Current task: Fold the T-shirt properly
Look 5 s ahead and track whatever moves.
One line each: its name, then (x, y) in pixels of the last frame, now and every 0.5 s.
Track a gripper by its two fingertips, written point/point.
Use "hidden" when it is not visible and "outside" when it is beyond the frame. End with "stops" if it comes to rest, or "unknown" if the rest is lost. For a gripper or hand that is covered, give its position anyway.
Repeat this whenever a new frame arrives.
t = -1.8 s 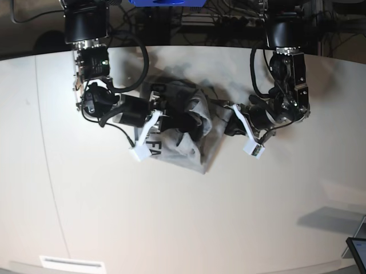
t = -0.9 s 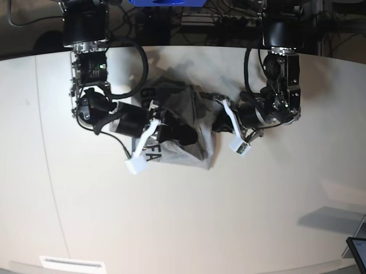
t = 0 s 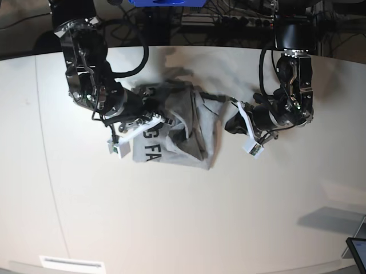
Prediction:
robot's left gripper: (228, 123)/(228, 123) (216, 125)/(216, 125) (220, 124)/(220, 124) (244, 123)/(244, 123) (299, 108)/(298, 108) (299, 105)/(299, 105) (299, 105)/(299, 105) (297, 104)/(297, 104) (296, 105)/(296, 104) (296, 106)/(296, 106) (290, 112)/(290, 112)
robot's right gripper: (159, 125)/(158, 124) (177, 110)/(175, 109) (194, 113)/(193, 112) (198, 117)/(196, 116) (201, 128)/(199, 128) (197, 141)/(196, 141) (212, 129)/(210, 129) (208, 141)/(206, 141) (202, 140)/(200, 139) (193, 113)/(192, 113) (193, 107)/(192, 106)

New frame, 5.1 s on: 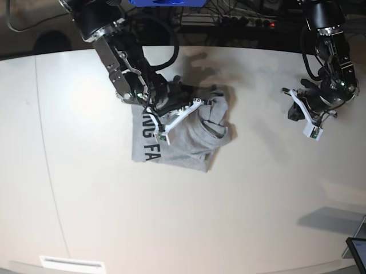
grey T-shirt with black lettering: (178, 126) (178, 126) (178, 126) (178, 125) (180, 124) (182, 123) (185, 122) (179, 123) (176, 125) stops
robot's left gripper: (288, 113)/(288, 113) (282, 98)/(282, 98) (239, 75)/(239, 75) (225, 73)/(225, 72) (224, 99)/(224, 99) (233, 121)/(232, 121) (222, 142)/(221, 142) (204, 163)/(203, 163) (190, 170)/(190, 170) (253, 185)/(253, 185) (297, 122)/(297, 122)
robot's right gripper: (192, 108)/(190, 107) (160, 145)/(158, 145) (135, 177)/(134, 177) (134, 166)/(132, 167) (130, 159)/(128, 159) (135, 143)/(134, 143) (142, 121)/(140, 121) (141, 109)/(139, 109) (140, 110)/(138, 111) (114, 134)/(112, 134) (148, 144)/(146, 145)

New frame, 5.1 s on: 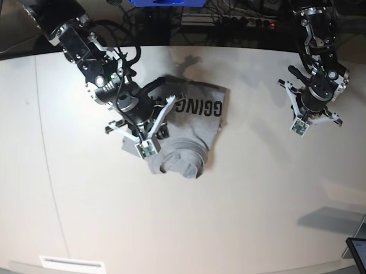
robot's left gripper: (297, 118)/(296, 117) (281, 108)/(281, 108) (282, 112)/(282, 112) (261, 152)/(260, 152) (218, 150)/(218, 150) (212, 146)/(212, 145) (242, 150)/(241, 150) (259, 116)/(259, 116) (245, 64)/(245, 64) (219, 23)/(218, 23) (213, 2)/(213, 2)
robot's right gripper: (162, 137)/(160, 138) (164, 117)/(162, 118) (155, 113)/(153, 113) (160, 133)/(158, 133) (158, 132)/(156, 133) (158, 129)/(156, 129) (132, 154)/(130, 155) (133, 114)/(131, 116) (115, 61)/(113, 62) (117, 13)/(115, 14) outside

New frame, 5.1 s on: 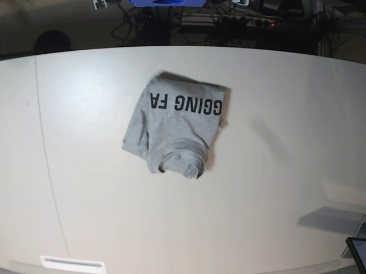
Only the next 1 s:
robot's left gripper: (215, 1)/(214, 1) (209, 6)/(209, 6) (195, 7)/(195, 7)
robot's right gripper: outside (97, 12)/(95, 13) (107, 23)/(99, 25)

